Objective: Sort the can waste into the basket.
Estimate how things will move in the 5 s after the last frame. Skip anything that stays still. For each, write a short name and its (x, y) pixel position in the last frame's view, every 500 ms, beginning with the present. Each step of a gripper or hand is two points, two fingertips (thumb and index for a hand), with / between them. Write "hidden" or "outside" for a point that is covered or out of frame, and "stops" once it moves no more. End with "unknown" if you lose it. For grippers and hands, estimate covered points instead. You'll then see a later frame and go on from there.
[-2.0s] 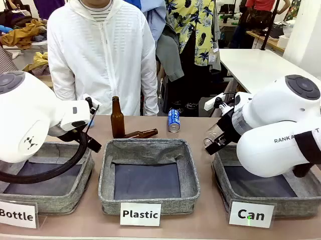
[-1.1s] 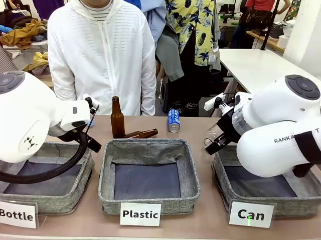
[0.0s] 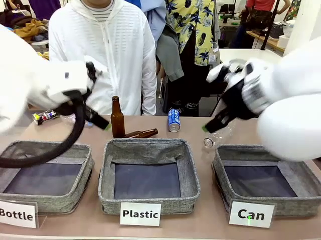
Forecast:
small plastic bottle with pink label and blue cap: (75, 118) (75, 118) (75, 118) (75, 118) (74, 108) (70, 95) (93, 109) (124, 134) (156, 160) (181, 181) (181, 184)
hand on the left: outside (86, 113)/(81, 116) (92, 105)/(84, 110) (89, 114)/(81, 122) (87, 103)/(79, 113) (80, 85)/(76, 97) (105, 97)/(107, 109) (116, 111)/(121, 120) (122, 124)/(129, 130) (123, 132)/(130, 136) (104, 123)/(106, 127)
robot's left gripper: (108, 127)/(90, 113) (36, 75)/(22, 69) outside outside outside stops
robot's right gripper: (221, 113)/(204, 126) (272, 86)/(263, 85) outside outside outside (252, 73)/(239, 67) (239, 72)/(223, 68) (207, 82)/(191, 79) (217, 82)/(202, 73) (224, 87)/(210, 76) (199, 95)/(181, 89)

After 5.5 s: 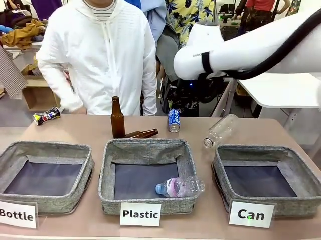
blue drink can: (174, 121) (174, 121) (175, 121) (179, 114) (204, 111) (258, 115) (291, 120) (285, 131) (275, 149) (266, 177) (266, 177)
large clear plastic bottle: (221, 131) (221, 131) (221, 131) (221, 131) (221, 131) (221, 131) (221, 131) (220, 130) (213, 126) (191, 122) (152, 141)
hand on the right: outside outside outside outside (146, 111)/(150, 113) (171, 112)/(176, 114) (193, 120)/(208, 120) (204, 128)/(230, 128) (202, 123)/(223, 126) (182, 118)/(197, 120) (152, 131)/(154, 143)
robot's right gripper: (189, 108)/(170, 106) (184, 115)/(167, 114) (178, 128)/(173, 128) (176, 125)/(175, 125) (195, 103)/(186, 103) (255, 111)/(253, 111) (285, 142)/(285, 142) (281, 132)/(286, 146) (278, 131)/(285, 147) (272, 131)/(278, 142) (294, 101)/outside

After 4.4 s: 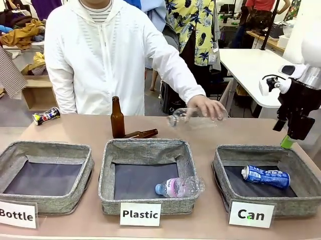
large clear plastic bottle: (198, 118) (160, 137) (144, 166) (143, 176) stops
brown glass bottle: (117, 119) (117, 119) (117, 119) (117, 119) (117, 119) (117, 119) (117, 119) (117, 119) (117, 119) (117, 119) (109, 116)
hand on the left: outside outside outside outside outside outside outside (92, 84)/(95, 89) (104, 94)/(106, 100) (116, 109)/(120, 114) (110, 110)/(115, 115)
hand on the right: (188, 116)/(206, 116) (158, 128)/(163, 138) (145, 136)/(155, 142) (153, 110)/(157, 113) (167, 111)/(172, 112) outside outside outside outside outside outside
robot's left gripper: outside outside outside outside outside outside outside (10, 96)/outside (10, 96)/outside (9, 101)/outside outside
robot's right gripper: (275, 131)/(281, 146) (286, 104)/(312, 97) (255, 107)/(291, 92) stops

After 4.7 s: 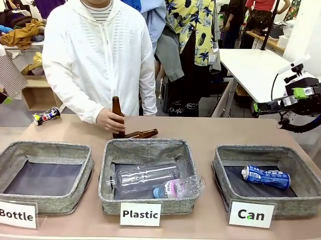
brown glass bottle: (117, 119) (103, 114) (89, 109) (42, 149) (31, 182) (30, 187) (29, 189) stops
hand on the left: (119, 115)/(124, 119) (104, 108)/(109, 113) (89, 101)/(95, 107) (48, 140)/(45, 155) (41, 175)/(35, 191) (44, 160)/(35, 173) (67, 122)/(62, 132) (83, 96)/(83, 104) outside outside outside
robot's left gripper: (8, 101)/outside outside (3, 102)/outside outside outside outside outside outside (42, 93)/(34, 78) (40, 97)/(31, 85) (43, 105)/(40, 92)

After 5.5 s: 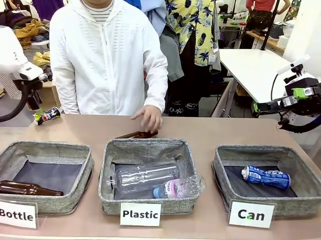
brown glass bottle: (134, 137) (134, 137) (131, 132) (126, 126) (101, 137) (70, 152) (55, 162) (55, 164) (52, 168) (50, 172) (48, 175)
black Pepsi can: (47, 116) (47, 116) (46, 115) (44, 114) hidden hidden hidden hidden hidden hidden (70, 109)
hand on the right: (132, 119)/(142, 125) (135, 130)/(141, 137) (134, 127)/(137, 136) (132, 121)/(131, 132) (106, 130)/(104, 141) (74, 143)/(71, 153) (64, 153)/(60, 164) (75, 139)/(72, 147) (113, 82)/(115, 88) outside outside
robot's left gripper: (41, 114)/(41, 103) (49, 123)/(50, 114) (49, 121)/(50, 120) (47, 119)/(48, 116) (15, 98)/(16, 95) outside outside outside outside outside (62, 135)/(76, 124)
robot's right gripper: (257, 108)/(292, 94) (257, 108)/(292, 94) (257, 108)/(292, 94) (257, 108)/(292, 94) (257, 108)/(292, 93) (257, 108)/(292, 93) (257, 108)/(292, 93) (257, 108)/(292, 93) (257, 108)/(292, 93) (285, 111)/(311, 93) outside

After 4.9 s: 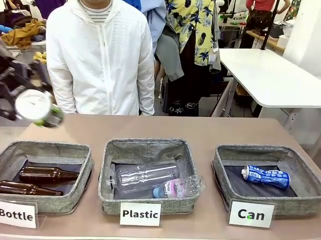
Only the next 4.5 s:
black Pepsi can: (40, 109) (190, 109) (270, 123) (272, 155) (269, 156) (266, 169) (264, 188) (264, 189) stops
robot's left gripper: (43, 124)/(56, 113) (181, 128)/(187, 116) (262, 133)/(263, 121) (268, 166)/(270, 155) (268, 168)/(270, 145) (265, 172)/(267, 148) (256, 163)/(256, 135) (191, 121)/(183, 104) (108, 94)/(114, 92) (59, 105)/(68, 112)
robot's right gripper: outside outside outside outside outside outside outside (298, 117)/(309, 104) (229, 117)/(235, 105) (208, 113)/(213, 102)

